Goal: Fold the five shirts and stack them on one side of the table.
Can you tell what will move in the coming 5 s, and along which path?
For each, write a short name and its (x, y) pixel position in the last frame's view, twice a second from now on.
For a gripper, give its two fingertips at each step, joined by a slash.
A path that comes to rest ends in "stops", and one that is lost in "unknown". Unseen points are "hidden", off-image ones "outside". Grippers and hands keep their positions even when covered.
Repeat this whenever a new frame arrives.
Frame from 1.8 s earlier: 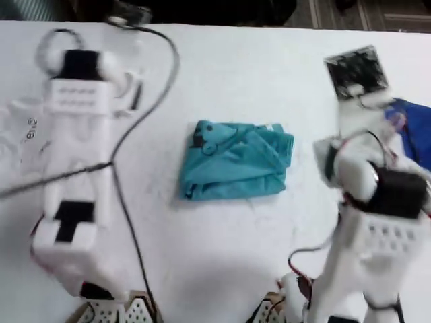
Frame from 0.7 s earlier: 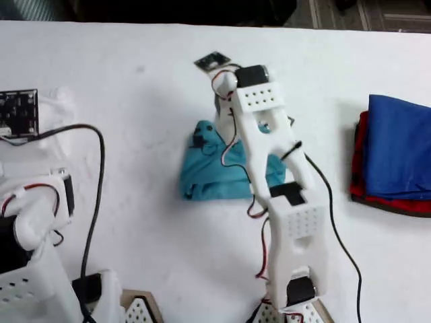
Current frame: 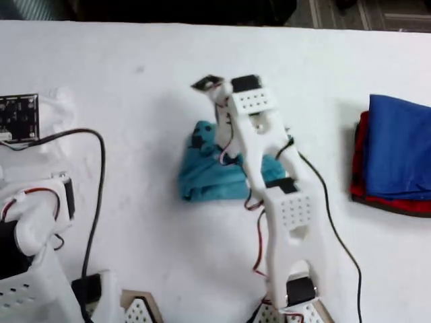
teal printed shirt: (235, 162) (241, 162) (241, 163) (241, 164) (242, 168) (243, 172) (243, 172) (241, 173) stops
right gripper: (227, 157)/(238, 154) (258, 172)/(266, 169) (241, 166)/(250, 163) (224, 160)/(234, 156) (235, 164)/(245, 159) (244, 173)/(255, 169) (244, 197)/(254, 193) (218, 183)/(229, 178) (206, 170)/(217, 165) (246, 163)/(259, 159) (267, 156)/(283, 153)

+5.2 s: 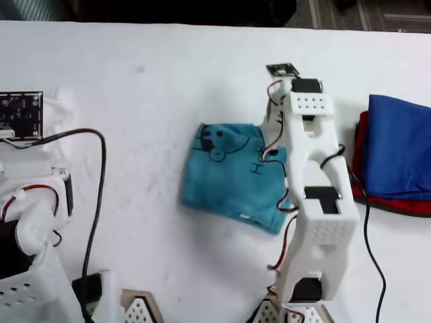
teal printed shirt: (240, 174) (241, 174) (243, 173) (244, 165) (246, 155) (244, 157) (243, 158) (243, 158) (261, 146) (304, 119) (345, 122)
right gripper: (270, 153)/(288, 151) (279, 152)/(287, 151) (282, 146)/(290, 145) (279, 133)/(287, 132) (275, 119)/(284, 118) (264, 136)/(276, 135) (253, 154)/(269, 151) (249, 165)/(264, 162) (270, 155)/(279, 153) (309, 127)/(316, 128) (358, 127)/(365, 129)

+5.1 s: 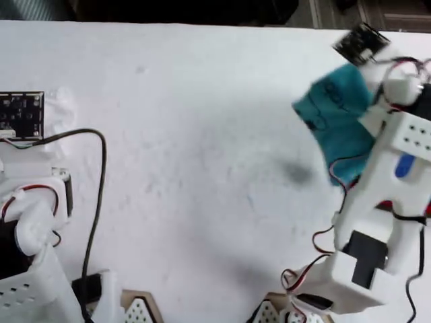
teal printed shirt: (354, 124) (405, 135) (410, 146) (416, 158) (410, 146) (407, 139) (407, 139) (412, 148) (408, 151) (406, 155) (405, 157)
right gripper: (368, 128)/(375, 131) (424, 140)/(430, 143) outside outside outside (414, 124)/(424, 129) (405, 131)/(421, 138) outside (398, 165)/(409, 171) (409, 179)/(418, 184) outside

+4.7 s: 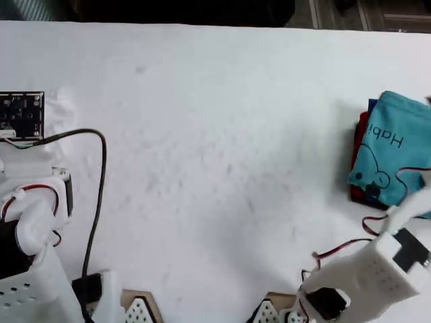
white shirt: (28, 138) (28, 138) (28, 138) (28, 138) (28, 138) (30, 125) (75, 100) (187, 128) (195, 144) (201, 157) (201, 157)
left gripper: (65, 171)/(66, 178) (63, 168)/(65, 175) (40, 163)/(51, 169) (38, 143)/(57, 159) (56, 137)/(62, 143) (46, 102)/(49, 106) (85, 59)/(88, 65) (170, 81)/(172, 89) (138, 96)/(147, 102) (119, 113)/(132, 120) (150, 137)/(158, 153)
right gripper: (422, 181)/(430, 186) outside (372, 199)/(380, 201) (356, 211)/(364, 213) (354, 215)/(362, 217) (354, 215)/(361, 217) (354, 215)/(361, 217) (354, 215)/(361, 217) (343, 208)/(350, 209) (332, 202)/(340, 203) (324, 201)/(332, 202)

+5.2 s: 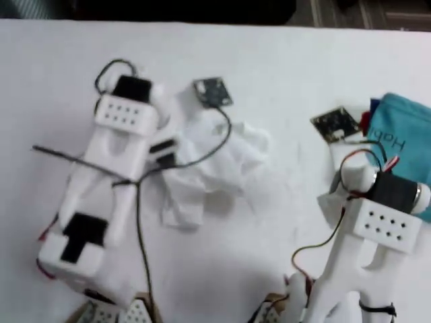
white shirt: (201, 157) (201, 157) (201, 157) (201, 157) (201, 157) (201, 157) (166, 145) (114, 161) (111, 164) (111, 164) (111, 156)
left gripper: (162, 147)/(169, 167) (174, 144)/(178, 171) (175, 145)/(178, 165) (173, 138)/(177, 161) (173, 137)/(176, 158) (172, 135)/(173, 139) (84, 107)/(86, 112) (3, 150)/(6, 155) (6, 158)/(10, 163) stops
right gripper: (321, 201)/(329, 202) (320, 201)/(327, 202) (320, 201)/(327, 202) (320, 201)/(327, 202) (320, 201)/(327, 202) (320, 201)/(327, 202) (309, 200)/(317, 201) (238, 188)/(246, 184) (159, 166)/(172, 155) (113, 169)/(127, 154) (129, 157)/(136, 150)

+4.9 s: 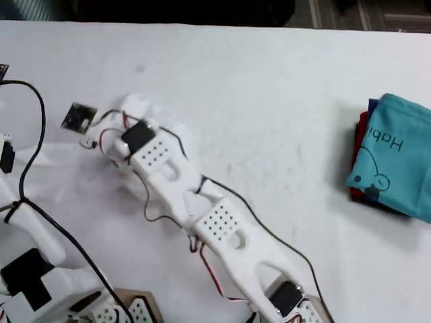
white shirt: (111, 164) (110, 123) (109, 82) (114, 76) (131, 123) (147, 165) (147, 181) (143, 181) (143, 181) (144, 179) (147, 170)
left gripper: (8, 159)/(11, 165) outside outside outside (36, 159)/(40, 164) (42, 181)/(45, 186) (52, 204)/(56, 209) (57, 209)/(61, 214) (57, 209)/(61, 214) (57, 209)/(61, 214) (47, 198)/(51, 202)
right gripper: (123, 169)/(130, 161) (153, 110)/(160, 104) (183, 50)/(190, 47) (207, 35)/(214, 32) (222, 86)/(228, 83) (238, 153)/(245, 149) (205, 171)/(216, 162) (163, 147)/(179, 136) (154, 137)/(167, 130) (160, 134)/(167, 130) (176, 107)/(182, 103)

